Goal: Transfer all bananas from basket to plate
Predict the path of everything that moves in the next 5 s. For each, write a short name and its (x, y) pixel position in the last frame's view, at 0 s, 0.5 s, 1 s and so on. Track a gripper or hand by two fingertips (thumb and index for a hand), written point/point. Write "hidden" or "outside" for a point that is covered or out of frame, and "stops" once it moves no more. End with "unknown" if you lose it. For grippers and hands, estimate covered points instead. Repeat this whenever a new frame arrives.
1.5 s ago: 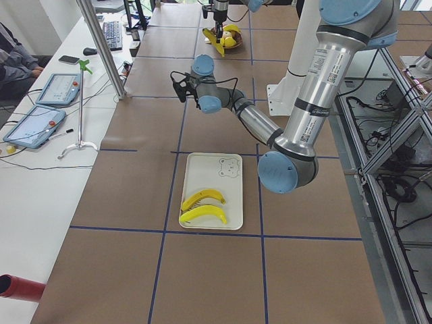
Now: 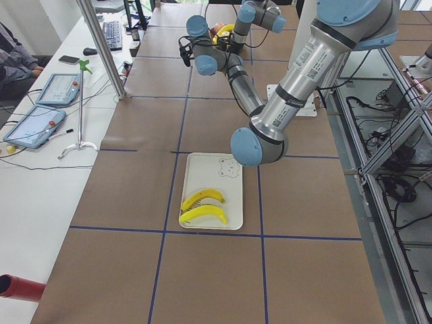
yellow banana: hidden hidden (227, 76) (228, 76) (228, 76) (228, 76) (228, 76) (228, 76) (228, 76) (222, 85) (212, 98)
robot's left gripper: (212, 73)/(206, 58) (218, 73)/(213, 59) (223, 72)/(218, 61) (224, 71)/(220, 61) (225, 71)/(221, 62) (225, 71)/(222, 62) (225, 70)/(222, 63) (226, 69)/(224, 63) (226, 68)/(224, 62) (225, 69)/(223, 63) (213, 71)/(211, 66)
robot's right gripper: (228, 73)/(226, 70) (230, 74)/(228, 71) (230, 74)/(228, 71) (231, 75)/(229, 72) (231, 75)/(229, 72) (231, 75)/(229, 72) (231, 75)/(229, 72) (231, 75)/(229, 73) (231, 75)/(229, 72) (234, 76)/(228, 69) (236, 71)/(229, 62)

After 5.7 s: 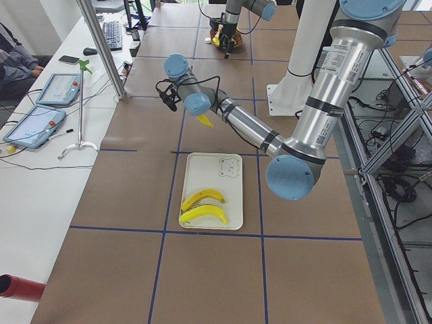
yellow banana: (199, 115) (204, 136) (208, 156) (212, 176) (207, 183) (205, 186) stops
robot's left gripper: (196, 106)/(191, 101) (205, 142)/(201, 136) (211, 161)/(206, 155) (210, 167)/(206, 162) (202, 181)/(195, 170) (192, 163)/(183, 146) (190, 143)/(184, 125) (192, 141)/(187, 123) stops
robot's right gripper: (226, 59)/(220, 51) (220, 50)/(215, 43) (219, 49)/(214, 42) (219, 49)/(214, 42) (219, 50)/(214, 42) (219, 49)/(215, 41) (224, 40)/(219, 34) (230, 28)/(225, 21) (232, 29)/(227, 19) (234, 31)/(229, 22) (233, 34)/(229, 25)

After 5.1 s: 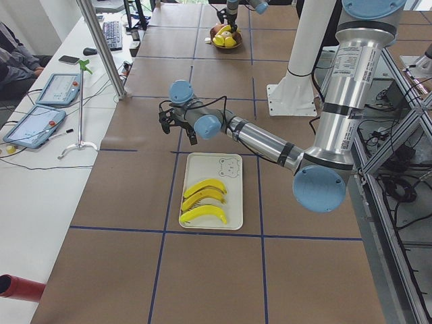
yellow banana: (228, 29) (225, 23) (221, 17) (219, 27) (217, 42) (215, 56) (216, 67) (217, 78) stops
robot's left gripper: (193, 143)/(188, 125) (194, 143)/(189, 126) (194, 142)/(190, 124) (197, 133)/(194, 116) (199, 115)/(194, 98) (204, 100)/(197, 86) (209, 86)/(199, 74) (212, 84)/(202, 72) (214, 84)/(205, 73) (214, 84)/(206, 75) (213, 83)/(208, 77)
robot's right gripper: (233, 33)/(229, 26) (230, 30)/(228, 26) (225, 20)/(224, 15) (218, 21)/(216, 16) (215, 38)/(213, 35) (216, 59)/(215, 56) (219, 76)/(218, 71) (222, 80)/(221, 75) stops

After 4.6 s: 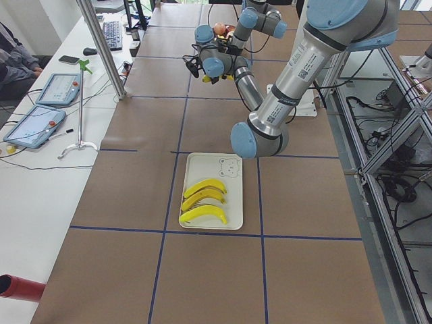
yellow banana: (218, 77) (218, 77) (218, 80) (217, 97) (214, 124) (211, 152) (210, 164) (209, 170) (207, 173) (206, 175) hidden
person's hand: (41, 69)/(43, 72) (41, 69)/(43, 72) (41, 69)/(43, 72) (41, 69)/(43, 72) (41, 69)/(43, 72) (41, 69)/(43, 72) (41, 69)/(43, 72) (44, 61)/(46, 64) (49, 48)/(51, 50) (53, 35)/(56, 37) (61, 23)/(66, 26)
robot's left gripper: (213, 84)/(207, 75) (212, 82)/(208, 77) (212, 84)/(208, 79) (206, 98)/(202, 93) (201, 128)/(197, 122) (201, 157)/(199, 151) (200, 171)/(197, 164) (199, 178)/(196, 170) (198, 176)/(193, 159) (191, 189)/(193, 170) (188, 217)/(197, 197)
robot's right gripper: (223, 79)/(221, 74) (223, 79)/(222, 74) (227, 76)/(223, 67) (228, 65)/(224, 58) (221, 56)/(217, 48) (216, 43)/(211, 35) (217, 29)/(210, 23) (218, 25)/(211, 18) (219, 20)/(212, 14) (224, 9)/(217, 3) (229, 1)/outside

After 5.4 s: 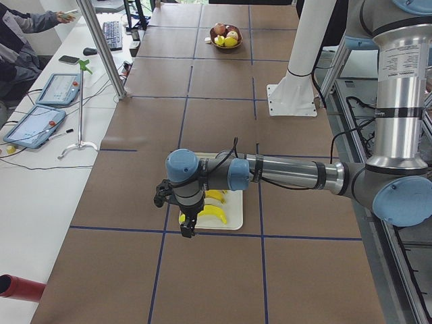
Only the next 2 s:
person's hand: (68, 14)/(76, 16) (50, 20)/(57, 23) (33, 27)/(38, 30) (17, 31)/(21, 35) (4, 33)/(7, 36)

